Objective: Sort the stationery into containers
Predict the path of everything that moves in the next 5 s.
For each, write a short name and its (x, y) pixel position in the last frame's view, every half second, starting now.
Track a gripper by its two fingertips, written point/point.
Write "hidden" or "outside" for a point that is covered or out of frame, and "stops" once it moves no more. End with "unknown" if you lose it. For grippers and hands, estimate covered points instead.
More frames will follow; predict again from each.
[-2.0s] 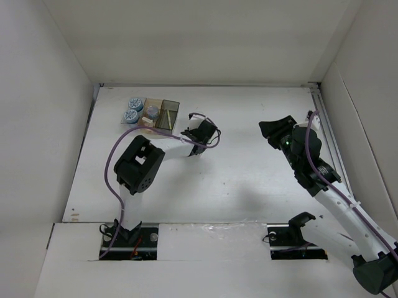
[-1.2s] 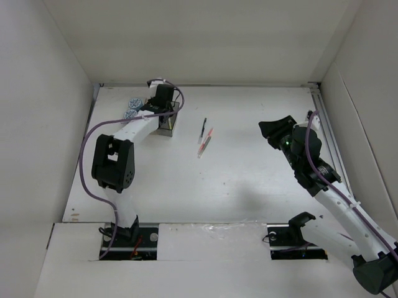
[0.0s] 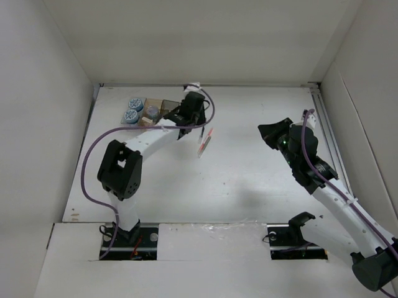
dark blue pen: (203, 130) (203, 130) hidden hidden (167, 120) (167, 120) hidden (167, 120) stops
robot's left gripper: (194, 117)/(201, 117) (198, 132)/(205, 132) (200, 132)/(201, 132) (192, 114)/(194, 114) (168, 108)/(170, 108) (165, 116)/(170, 115) (189, 119)/(193, 119) (202, 147)/(205, 148) (200, 145)/(203, 145) (201, 145)/(203, 145) (193, 136)/(195, 136)

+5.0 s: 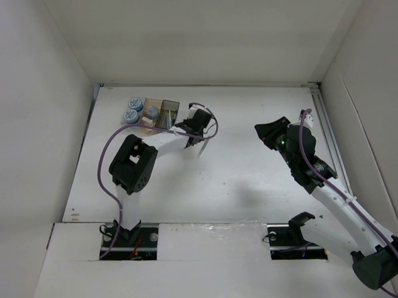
robot's left gripper: (193, 136)/(195, 136) (169, 106)/(170, 105) (170, 118)/(172, 118) (169, 117)/(175, 117) (198, 149)/(203, 150) (198, 153)/(205, 154) (200, 149)/(202, 149) (188, 113)/(190, 113) (171, 115)/(174, 114) (166, 120)/(172, 120) (158, 114)/(175, 109)

